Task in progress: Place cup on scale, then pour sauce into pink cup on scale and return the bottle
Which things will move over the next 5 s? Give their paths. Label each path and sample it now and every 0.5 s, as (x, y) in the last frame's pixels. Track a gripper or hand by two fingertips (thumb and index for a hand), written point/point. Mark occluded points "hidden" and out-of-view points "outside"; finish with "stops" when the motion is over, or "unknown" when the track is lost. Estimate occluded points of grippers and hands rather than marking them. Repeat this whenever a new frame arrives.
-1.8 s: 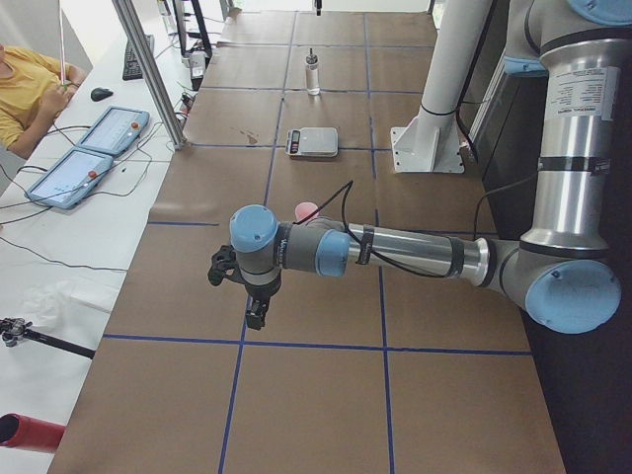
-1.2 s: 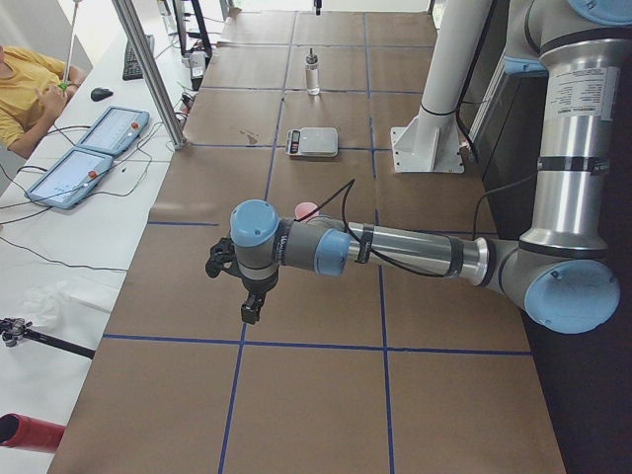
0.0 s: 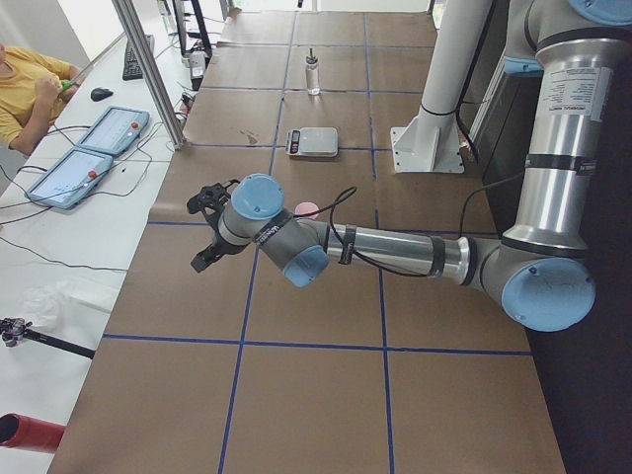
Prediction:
pink cup: (306, 217) (306, 217) (306, 217) (306, 217) (306, 217) (306, 217) (306, 217) (306, 215) (305, 177) (304, 138) (311, 129)
hand on the right: (67, 86)/(62, 96) (65, 83)/(60, 93) (62, 80)/(58, 90) (61, 80)/(61, 91) (60, 80)/(63, 92) (59, 80)/(64, 93) (59, 80)/(64, 93) (59, 80)/(64, 93) (60, 80)/(65, 93) (60, 79)/(65, 93) (51, 73)/(57, 89)
robot's left gripper: (203, 264)/(232, 244) (220, 234)/(244, 213) (258, 228)/(272, 205) (282, 222)/(287, 206) (291, 228)/(293, 217) (298, 228)/(301, 216) (304, 227)/(306, 216) (304, 222)/(304, 221) (295, 199)/(295, 199) (300, 144)/(300, 143) (314, 127)/(314, 126)

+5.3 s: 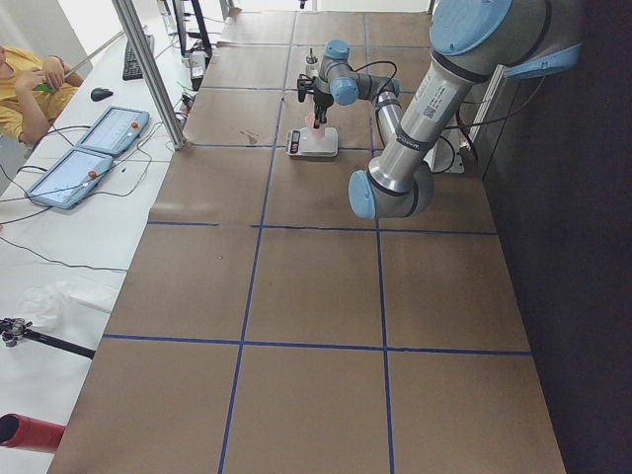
hand on the left: (41, 71)/(46, 77) (36, 74)/(42, 80) (31, 77)/(37, 83) (30, 78)/(35, 84) (32, 79)/(37, 85) (34, 80)/(39, 86) (38, 79)/(43, 84) (42, 76)/(47, 82) (52, 72)/(58, 78) (63, 68)/(71, 74) (100, 96)/(113, 93)
hand on the right: (45, 69)/(52, 87) (41, 68)/(50, 86) (38, 67)/(48, 85) (36, 66)/(48, 84) (38, 65)/(50, 84) (40, 65)/(52, 84) (39, 63)/(50, 80) (36, 60)/(46, 73) (36, 60)/(45, 73) (36, 61)/(45, 74) (38, 63)/(49, 79)
robot's left gripper: (317, 128)/(317, 128) (317, 130)/(317, 130) (317, 134)/(317, 134) (318, 134)/(317, 125) (303, 137)/(307, 120) (244, 183)/(260, 168) (198, 280)/(222, 259) (243, 342)/(262, 310) (275, 362)/(293, 329) stops
robot's right gripper: (304, 11)/(300, 3) (304, 11)/(301, 3) (304, 10)/(301, 2) (304, 11)/(301, 3) (303, 9)/(300, 1) (307, 7)/(306, 1) (317, 23)/(317, 17) (332, 51)/(332, 43) (332, 71)/(330, 62) (325, 81)/(323, 72) (321, 80)/(318, 70)

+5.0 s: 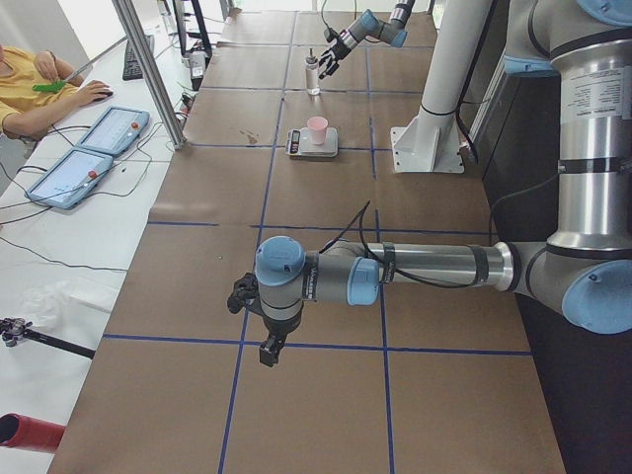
clear glass sauce bottle: (312, 75) (312, 75) (312, 75) (310, 72) (307, 65) (304, 58) (305, 64) (305, 69) (305, 77) (305, 86) (305, 87)
robot's right gripper: (321, 80)/(318, 70) (316, 81)/(313, 70) (312, 83)/(310, 72) (308, 78)/(307, 70) (305, 72)/(303, 64) (303, 65)/(299, 56) (300, 69)/(296, 58) (298, 81)/(294, 67) (303, 95)/(299, 79) (303, 98)/(298, 83) (302, 99)/(297, 85)

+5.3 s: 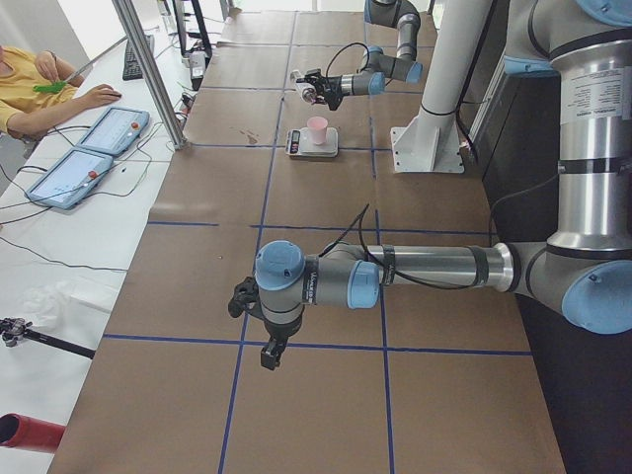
clear glass sauce bottle: (305, 88) (305, 88) (306, 87) (306, 87) (306, 87) (305, 86) (303, 82) (306, 83) (310, 84) (313, 82) (315, 78)
hand on the left: (108, 100)/(121, 96) (107, 100)/(121, 96) (107, 100)/(121, 96) (107, 101)/(120, 97) (106, 100)/(119, 96) (104, 98)/(116, 93) (93, 91)/(102, 85) (63, 81)/(71, 78) (32, 71)/(41, 71) (27, 72)/(35, 75) (33, 78)/(41, 83)
robot's right gripper: (302, 98)/(297, 84) (301, 94)/(297, 82) (301, 92)/(297, 81) (301, 92)/(297, 81) (300, 92)/(297, 80) (300, 91)/(296, 80) (300, 92)/(297, 78) (303, 102)/(300, 86) (307, 95)/(303, 80) (310, 92)/(307, 80) (312, 85)/(310, 75)

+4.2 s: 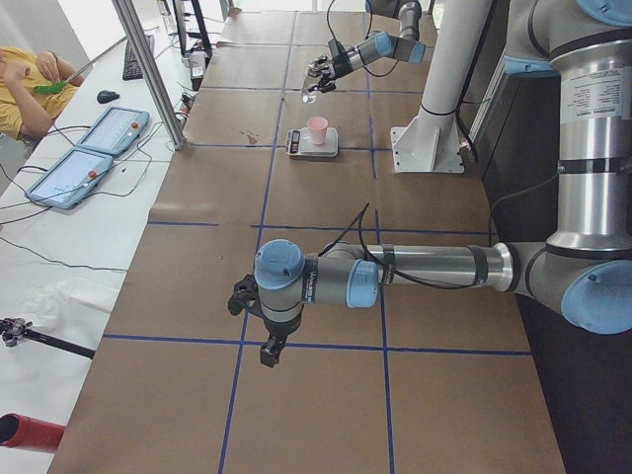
hand on the left: (23, 67)/(31, 69) (29, 74)/(37, 77) (35, 81)/(42, 86) (39, 83)/(46, 89) (40, 82)/(47, 88) (41, 80)/(48, 86) (44, 76)/(51, 81) (51, 78)/(57, 84) (59, 84)/(65, 93) (63, 81)/(69, 90) (66, 78)/(72, 86)
hand on the right: (39, 65)/(52, 82) (41, 65)/(53, 82) (42, 65)/(54, 82) (43, 65)/(54, 82) (43, 65)/(54, 81) (45, 64)/(56, 79) (52, 63)/(64, 77) (56, 64)/(70, 78) (59, 68)/(74, 82) stops
robot's right gripper: (308, 93)/(305, 79) (310, 90)/(308, 78) (313, 83)/(311, 73) (314, 81)/(313, 73) (316, 80)/(314, 71) (316, 81)/(315, 73) stops

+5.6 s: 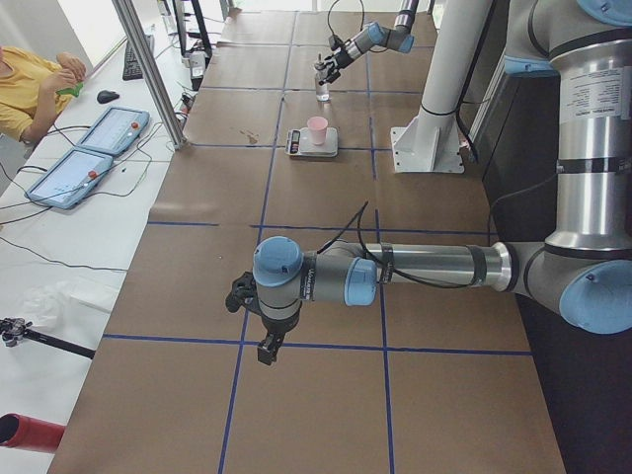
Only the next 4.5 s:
metal stick with green handle: (105, 55) (104, 55) (103, 55) (94, 51) (60, 39) (55, 38) (52, 36) (48, 35) (45, 33) (44, 38)
hand on the left: (70, 74)/(76, 81) (68, 74)/(74, 81) (65, 74)/(71, 82) (60, 72)/(68, 79) (53, 63)/(61, 69) (48, 61)/(56, 68) (49, 62)/(57, 68) (49, 62)/(57, 68) (40, 57)/(52, 66) (40, 62)/(51, 71)
hand on the right: (62, 64)/(78, 80) (62, 64)/(78, 81) (62, 65)/(78, 81) (56, 59)/(69, 69) (35, 35)/(34, 19) (37, 30)/(36, 10) stops
robot's right gripper: (319, 86)/(318, 75) (320, 86)/(318, 74) (321, 86)/(319, 74) (328, 89)/(325, 77) (335, 86)/(331, 74) (341, 79)/(335, 67) (329, 62)/(324, 51) (312, 30)/(308, 19) (311, 8)/outside (325, 11)/(324, 2)

